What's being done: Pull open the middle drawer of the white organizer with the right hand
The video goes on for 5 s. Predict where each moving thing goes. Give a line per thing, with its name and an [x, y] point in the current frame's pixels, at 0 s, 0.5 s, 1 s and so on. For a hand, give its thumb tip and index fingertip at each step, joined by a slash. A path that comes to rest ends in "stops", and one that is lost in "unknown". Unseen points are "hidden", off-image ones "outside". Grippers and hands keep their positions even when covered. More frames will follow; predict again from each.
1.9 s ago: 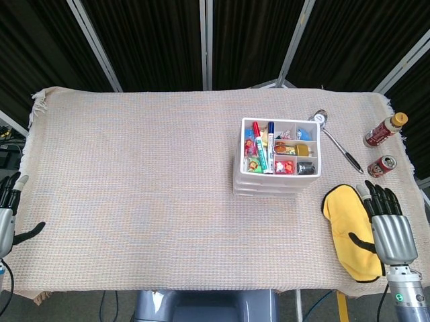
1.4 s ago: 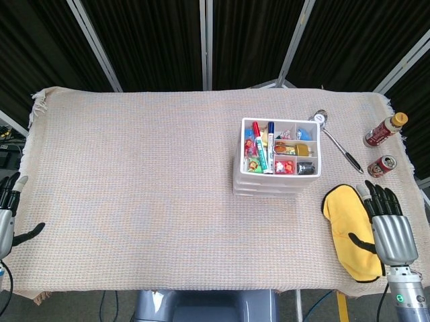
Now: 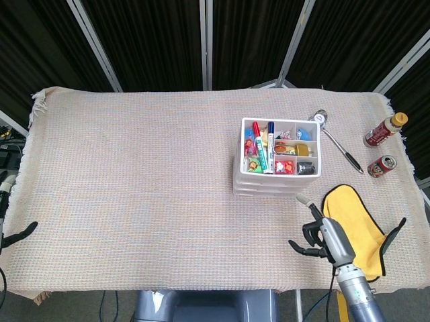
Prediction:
clear plastic drawer: [273, 168] [273, 168] [273, 168] [272, 167] [272, 167] [271, 167] [270, 171] [269, 177] stops
right hand: [290, 241]/[297, 197] [269, 229]/[280, 191] [262, 222]/[273, 187] [260, 214]/[272, 184] [257, 209]/[271, 184] [252, 208]/[268, 185] [249, 214]/[266, 191] [249, 224]/[264, 199] [253, 230]/[264, 200] [264, 233]/[272, 196] [274, 228]/[281, 195]

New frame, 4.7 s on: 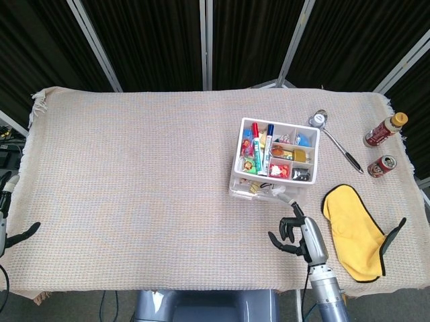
white drawer organizer: [274, 159] [274, 159] [273, 159] [274, 164] stops
clear plastic drawer: [269, 179] [269, 179] [270, 185] [270, 192] [270, 196] [270, 197] [269, 202] [269, 209] stops
small white item with black loop: [275, 188] [275, 188] [275, 193] [275, 199] [276, 204] [275, 205] [275, 208] [275, 215] stops
small white ball: hidden hidden [296, 190] [297, 203] [297, 204] [296, 201] [297, 206] [296, 214] [297, 215] [298, 227] hidden
right hand: [269, 233]/[277, 195] [278, 224]/[284, 195] [280, 220]/[281, 203] [281, 227]/[282, 214] [281, 232]/[283, 218] [282, 236]/[283, 219] [283, 242]/[283, 224] [283, 247]/[284, 231] [282, 251]/[286, 222] [283, 251]/[289, 218] [282, 237]/[286, 212]

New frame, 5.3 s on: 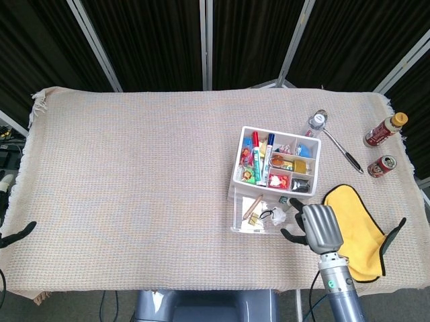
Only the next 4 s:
small white item with black loop: [276, 215] [276, 216] [276, 217] [273, 218] [272, 217] [292, 208] [336, 195] [358, 195] hidden
right hand: [282, 229]/[284, 209] [279, 225]/[279, 209] [278, 224]/[277, 211] [275, 223]/[275, 213] [274, 222]/[276, 215] [294, 214]/[296, 208] [338, 202]/[340, 195] [359, 202]/[363, 189] [355, 205]/[362, 182]

